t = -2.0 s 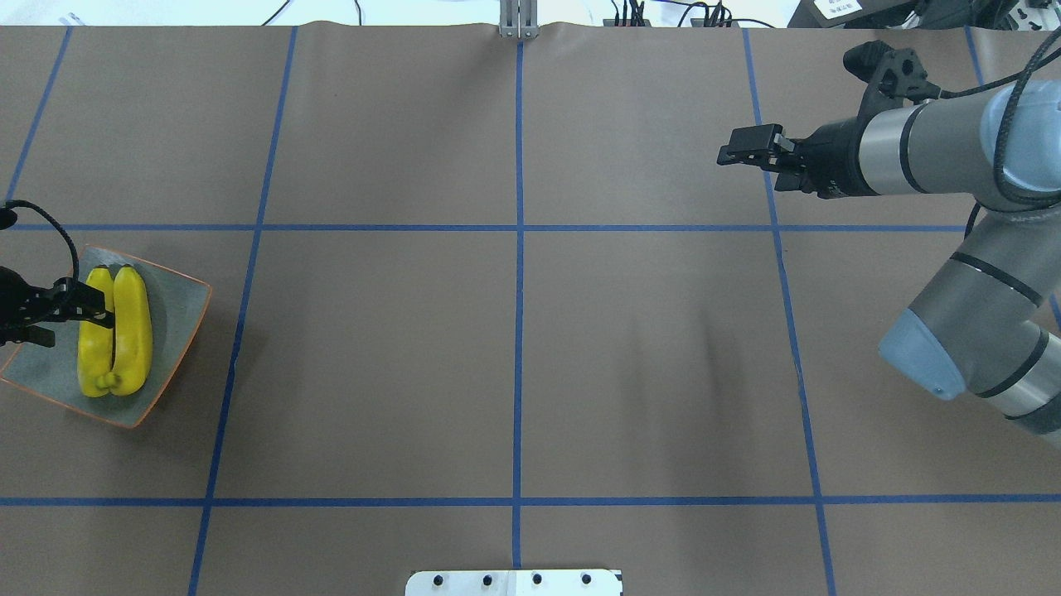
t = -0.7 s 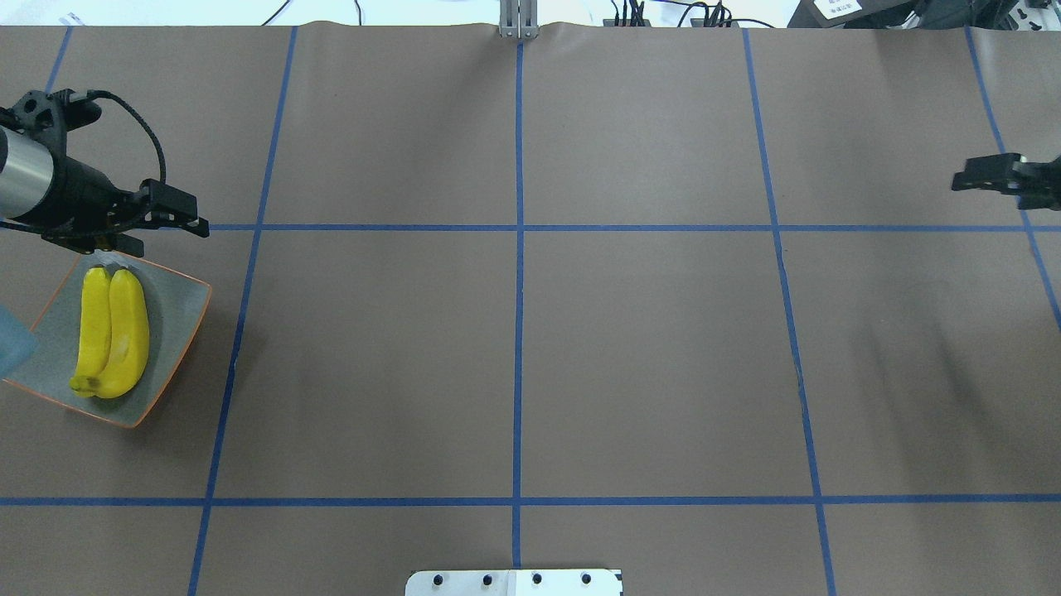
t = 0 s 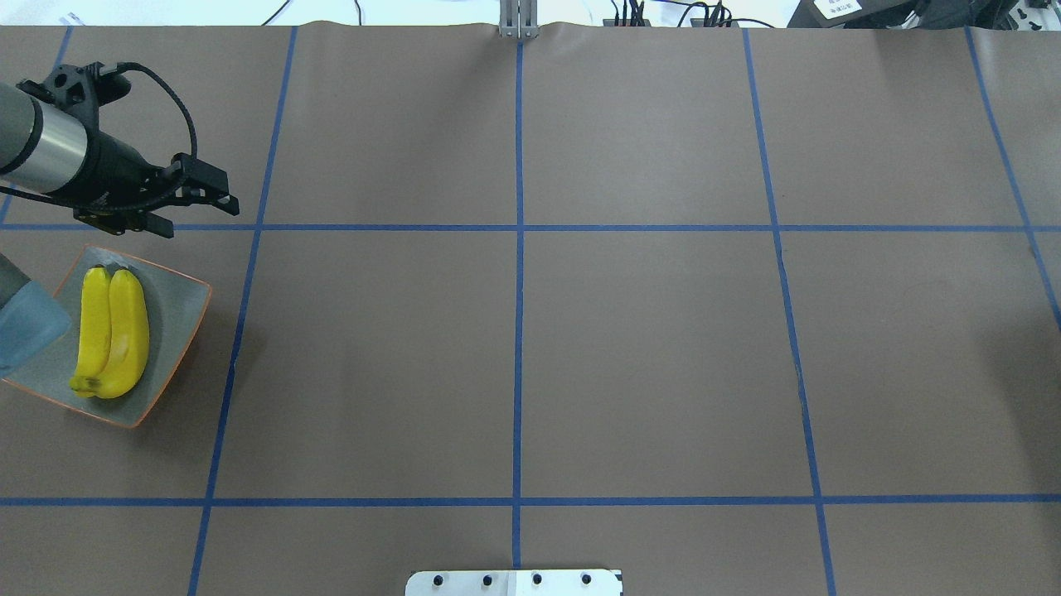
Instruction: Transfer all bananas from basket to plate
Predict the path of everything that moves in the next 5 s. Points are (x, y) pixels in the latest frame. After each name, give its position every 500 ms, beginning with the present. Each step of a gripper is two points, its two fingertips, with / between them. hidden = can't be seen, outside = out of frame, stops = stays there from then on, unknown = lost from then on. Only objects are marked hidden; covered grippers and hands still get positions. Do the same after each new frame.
greenish yellow banana: hidden hidden hidden hidden hidden hidden hidden hidden hidden (822, 187) (727, 195)
robot's left gripper: (176, 231)/(236, 210) (191, 225)/(250, 201) (192, 224)/(252, 200) (193, 224)/(252, 199) (195, 224)/(254, 197) (208, 223)/(266, 192) (218, 221)/(276, 189) (229, 218)/(287, 185) (263, 195)/(319, 163) (338, 183)/(387, 155) (445, 204)/(497, 182)
robot's right gripper: outside outside outside outside outside outside outside outside (999, 145)/(1029, 153) (798, 150)/(826, 161) (706, 151)/(735, 163)

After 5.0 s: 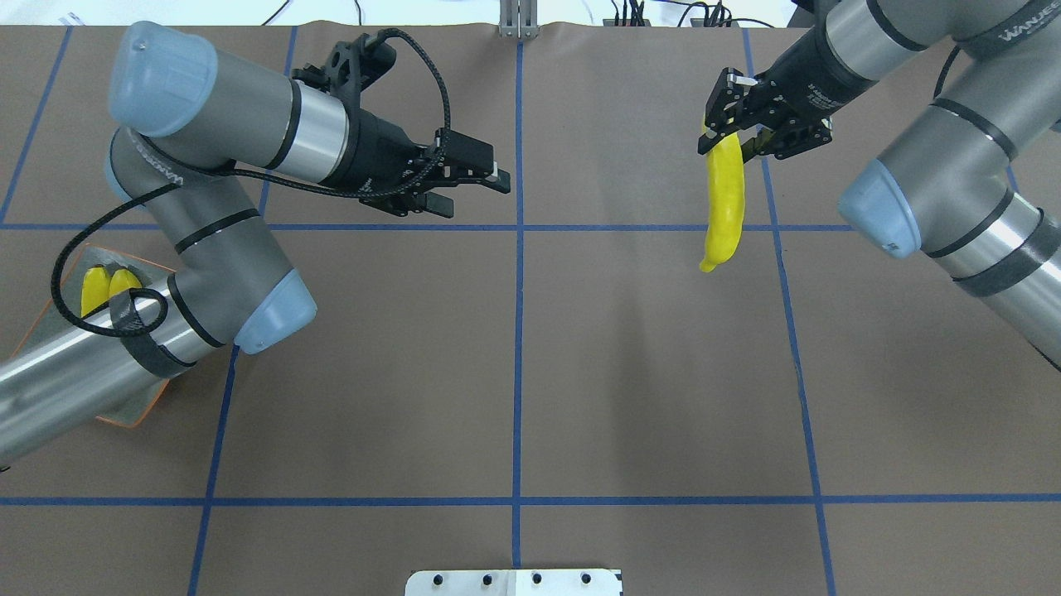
greenish yellow banana: (723, 195) (658, 219) (629, 226) (606, 231) (590, 237) (587, 242) (585, 242) (575, 238) (539, 233) (395, 229) (250, 225)
robot's left gripper: (450, 206)/(502, 184) (506, 222)/(558, 204) (532, 231)/(581, 217) (547, 240)/(595, 228) (556, 242)/(602, 231) (563, 242)/(605, 232) (572, 244)/(606, 235) (584, 247)/(605, 242) (541, 243)/(560, 235) (361, 206)/(379, 193) (245, 218)/(267, 204)
robot's right gripper: (702, 152)/(731, 164) (638, 171)/(665, 186) (601, 172)/(629, 190) (579, 178)/(608, 196) (570, 184)/(598, 202) (567, 187)/(596, 204) (565, 187)/(594, 204) (560, 180)/(600, 204) (606, 154)/(663, 193) (673, 139)/(724, 177) (687, 139)/(738, 174)

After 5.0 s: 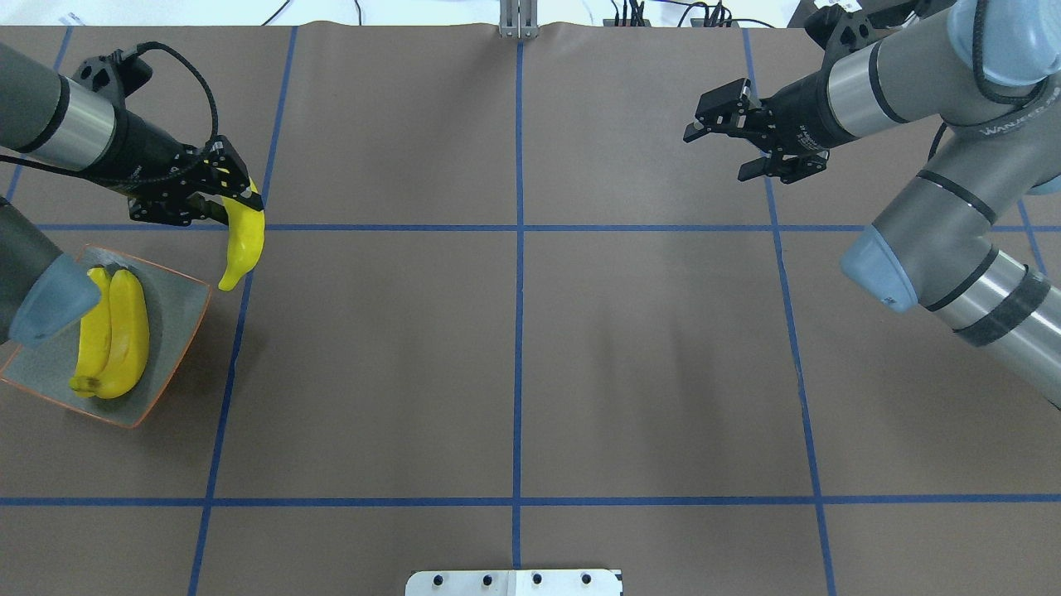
greenish yellow banana: (242, 225) (168, 245) (145, 282) (135, 308) (136, 314) stops
robot's left gripper: (242, 219)/(264, 205) (166, 244)/(195, 235) (143, 288)/(174, 283) (128, 305)/(159, 300) (127, 316)/(160, 311) (127, 320)/(159, 317) (111, 321)/(172, 316) (113, 306)/(193, 302) (194, 269)/(267, 266) (223, 264)/(294, 260) (231, 262)/(302, 257)
robot's right gripper: (688, 139)/(738, 174) (689, 148)/(739, 181) (690, 154)/(739, 186) (689, 155)/(738, 187) (689, 155)/(738, 188) (691, 158)/(741, 190) (691, 158)/(740, 190) (700, 160)/(750, 192) (824, 175)/(876, 198) (1026, 212)/outside outside

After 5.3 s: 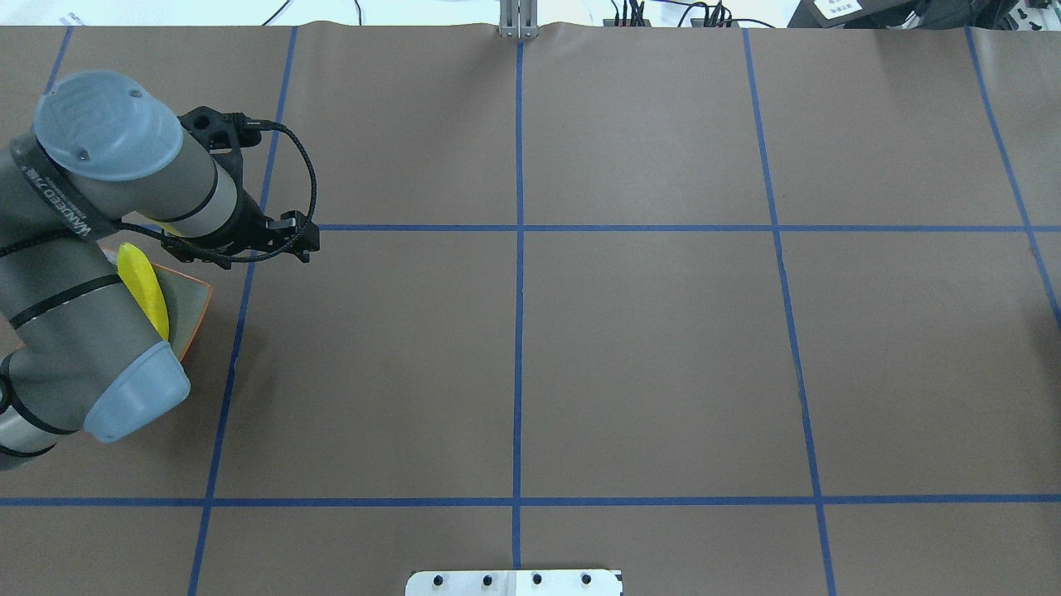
curved yellow banana: hidden hidden hidden hidden hidden hidden hidden hidden hidden (765, 162) (673, 203)
robot's left gripper: (234, 261)/(305, 256) (237, 260)/(308, 254) (237, 259)/(308, 254) (238, 259)/(309, 253) (241, 258)/(312, 252) (249, 253)/(320, 246) (279, 227)/(345, 220) (321, 211)/(381, 196) (379, 202)/(437, 180) (433, 213)/(490, 190) (503, 224)/(558, 208)
robot's right gripper: outside outside outside outside outside outside outside (1014, 106)/(1038, 114) (856, 111)/(878, 122) (756, 131)/(777, 145) (662, 171)/(684, 187)

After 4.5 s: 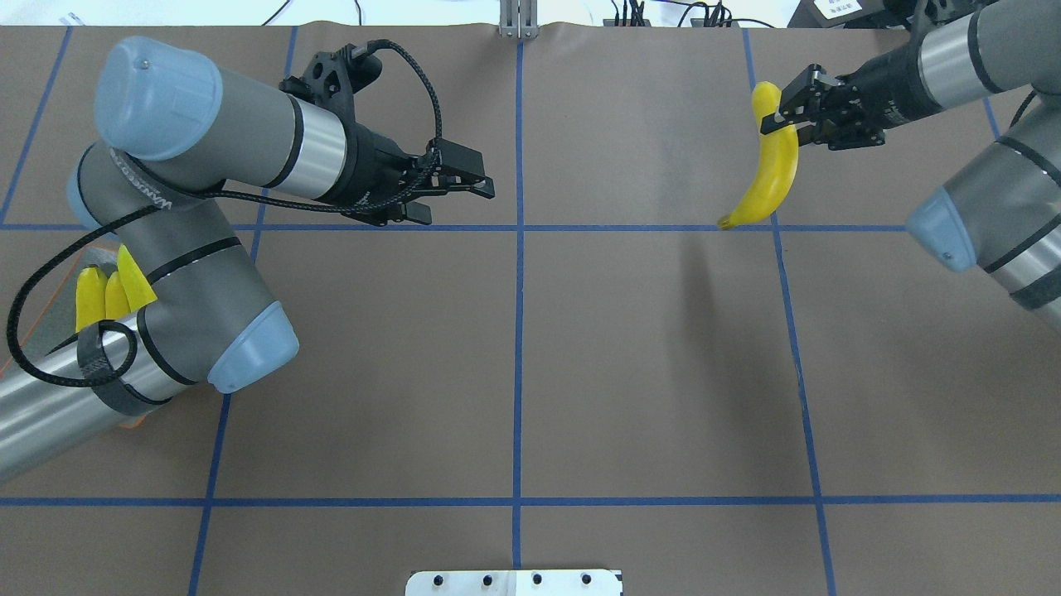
curved yellow banana: (771, 159) (679, 200) (624, 242) (599, 260) (591, 263) (589, 266) (589, 270) (590, 273) (591, 271) (515, 250) (391, 218)
robot's left gripper: (429, 212)/(486, 188) (499, 223)/(555, 206) (529, 245)/(583, 238) (539, 258)/(592, 256) (546, 272)/(600, 271) (556, 278)/(610, 278) (565, 280)/(615, 281) (571, 279)/(615, 280) (586, 280)/(613, 280) (562, 278)/(588, 277) (422, 234)/(445, 227)
robot's right gripper: (764, 129)/(784, 143) (666, 168)/(688, 184) (614, 212)/(636, 225) (585, 229)/(608, 241) (578, 231)/(602, 243) (574, 234)/(599, 247) (574, 237)/(598, 249) (574, 240)/(599, 252) (575, 239)/(600, 251) (604, 199)/(657, 230) (693, 163)/(741, 199)

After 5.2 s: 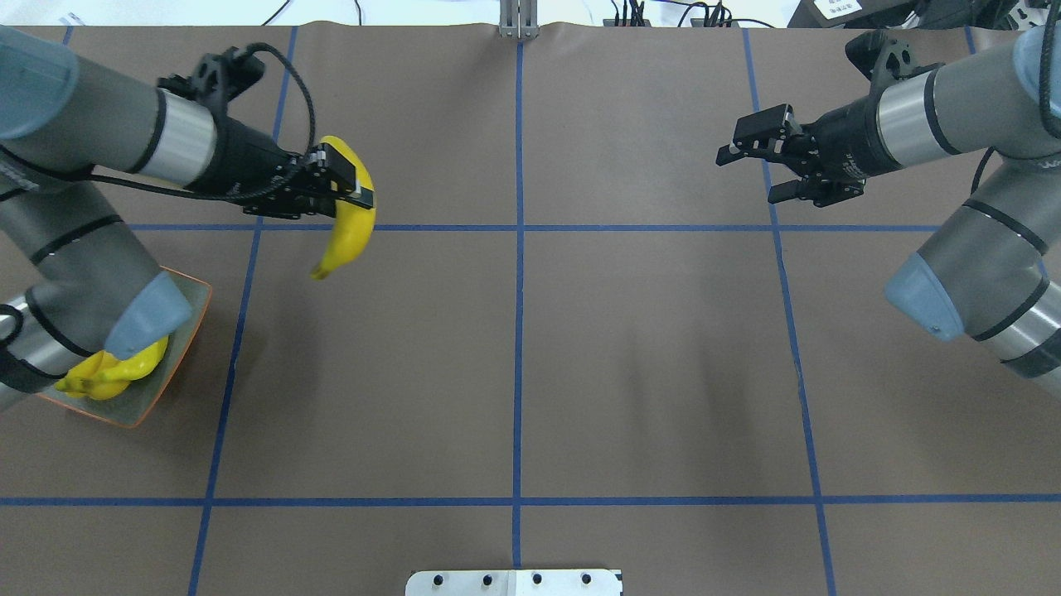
curved yellow banana: (350, 207) (242, 234) (135, 262) (28, 289) (24, 314) (27, 333) (30, 334) (43, 330) (57, 327) stops
robot's left gripper: (358, 214)/(381, 204) (206, 208)/(232, 198) (67, 250)/(102, 249) (16, 302)/(53, 302) (30, 331)/(66, 333) (21, 347)/(58, 349) (25, 349)/(61, 351) (13, 346)/(76, 352) (28, 330)/(105, 339) (57, 284)/(132, 293) outside/(61, 223)
robot's right gripper: (718, 161)/(766, 196) (749, 166)/(796, 199) (757, 167)/(804, 200) (760, 167)/(807, 199) (760, 166)/(807, 199) (760, 166)/(807, 199) (761, 167)/(807, 200) (761, 167)/(807, 200) (760, 166)/(807, 200) (786, 146)/(833, 180) (870, 118)/(927, 140)

